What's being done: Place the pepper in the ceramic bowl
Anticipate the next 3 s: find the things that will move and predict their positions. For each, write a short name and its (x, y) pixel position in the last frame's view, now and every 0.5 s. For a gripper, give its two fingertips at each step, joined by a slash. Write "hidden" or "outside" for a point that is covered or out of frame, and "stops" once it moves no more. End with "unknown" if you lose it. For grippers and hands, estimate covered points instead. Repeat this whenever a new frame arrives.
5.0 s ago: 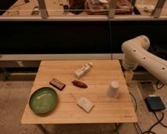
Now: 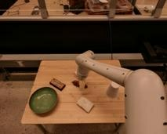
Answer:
dark red pepper: (80, 84) (80, 84) (79, 84) (78, 84) (75, 84) (69, 84) (58, 84)
robot's right gripper: (81, 88)/(78, 75) (80, 90)/(77, 77) (80, 91)/(77, 79) (78, 87)/(77, 83) (77, 86)/(76, 83) (68, 82)/(67, 79) (59, 83)/(57, 80)

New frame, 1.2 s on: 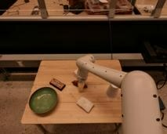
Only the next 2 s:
dark red pepper: (79, 84) (77, 84) (74, 84) (65, 84) (56, 84)
robot's right gripper: (79, 89)/(77, 81) (78, 86)/(77, 84) (75, 85)/(74, 82) (65, 80)/(64, 78) (53, 88)/(50, 82)

